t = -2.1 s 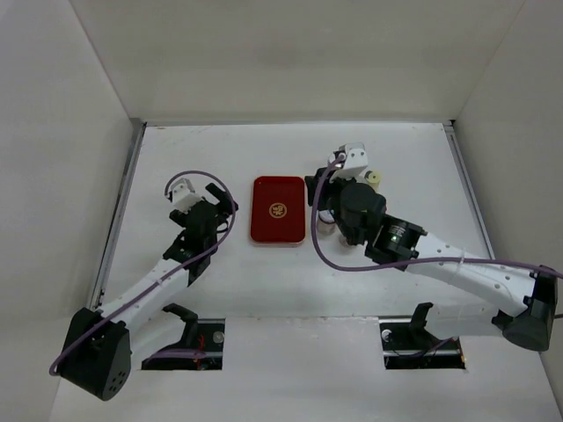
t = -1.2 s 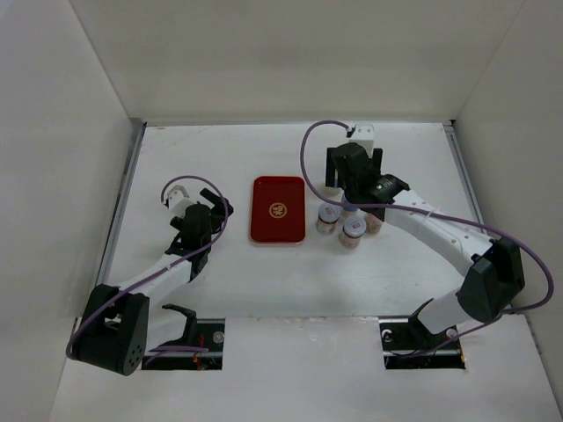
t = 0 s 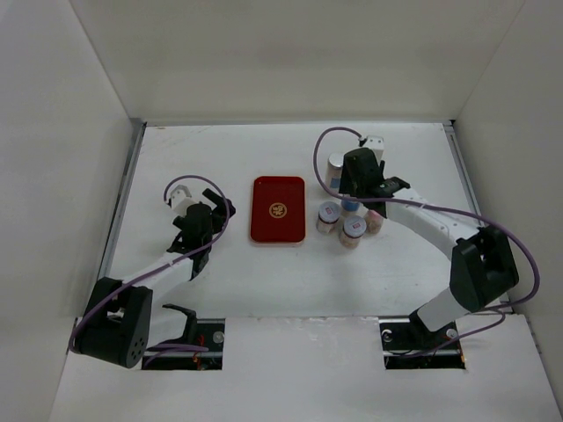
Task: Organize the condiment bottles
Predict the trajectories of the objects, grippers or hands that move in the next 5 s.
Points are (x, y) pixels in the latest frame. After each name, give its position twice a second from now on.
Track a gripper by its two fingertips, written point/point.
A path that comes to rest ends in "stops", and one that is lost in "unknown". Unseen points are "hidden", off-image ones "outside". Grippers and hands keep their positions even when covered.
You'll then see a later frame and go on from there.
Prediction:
tall blue-label bottle: (350, 193) (328, 183) (281, 171) (267, 177) stops
short white-lid jar: (327, 218) (327, 218) (327, 218) (327, 218) (327, 218) (327, 218) (327, 218) (326, 214) (308, 202) (290, 191) (294, 187)
robot's right gripper: (347, 183)/(365, 185) (331, 171)/(353, 170) (268, 167)/(288, 162) (257, 168)/(276, 163) (257, 168)/(283, 161) (317, 187)/(345, 184) (316, 204)/(343, 200) (319, 210)/(339, 207) (293, 177)/(314, 174) (281, 181)/(300, 177) (292, 170)/(314, 167)

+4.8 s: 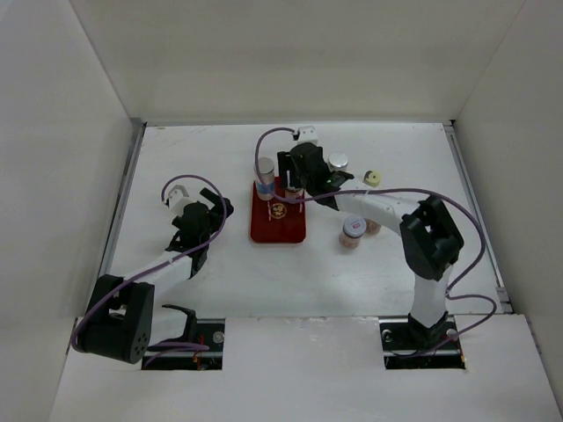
pink-cap shaker: (373, 221) (373, 221) (373, 221) (372, 213) (312, 210) (269, 208) stops
yellow-cap shaker: (369, 186) (369, 186) (369, 186) (369, 186) (369, 186) (369, 186) (369, 186) (369, 186) (371, 184) (321, 190) (293, 202)
robot's right gripper: (283, 174)/(306, 170) (361, 178)/(388, 184) (366, 197)/(387, 203) (372, 199)/(388, 203) (282, 183)/(298, 181) (261, 199)/(277, 195) (275, 183)/(296, 179) (359, 167)/(384, 173) (370, 175)/(386, 179) (317, 172)/(334, 171) (283, 194)/(298, 191)

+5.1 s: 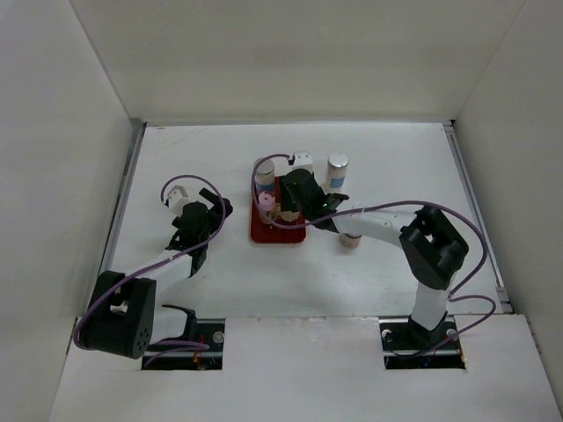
short white-lid jar: (353, 231) (353, 231) (353, 231) (353, 231) (345, 229) (305, 220) (271, 224) (265, 224) stops
robot's right gripper: (283, 196)/(298, 193) (282, 187)/(297, 185) (285, 187)/(310, 183) (337, 217)/(367, 217) (343, 222)/(364, 223) (286, 210)/(307, 206) (264, 216)/(283, 211) (250, 221)/(273, 212) (304, 167)/(334, 166) (325, 154)/(353, 155) (328, 159)/(347, 159)

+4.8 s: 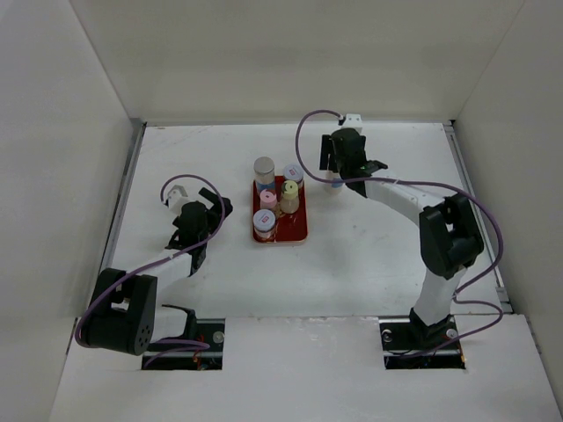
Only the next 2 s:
tall white bottle with silver lid: (335, 174) (325, 197) (295, 214) stops
robot's right gripper: (326, 158)/(347, 158) (310, 181)/(330, 179) (281, 203)/(302, 197) (319, 177)/(349, 177) (354, 194)/(380, 203)

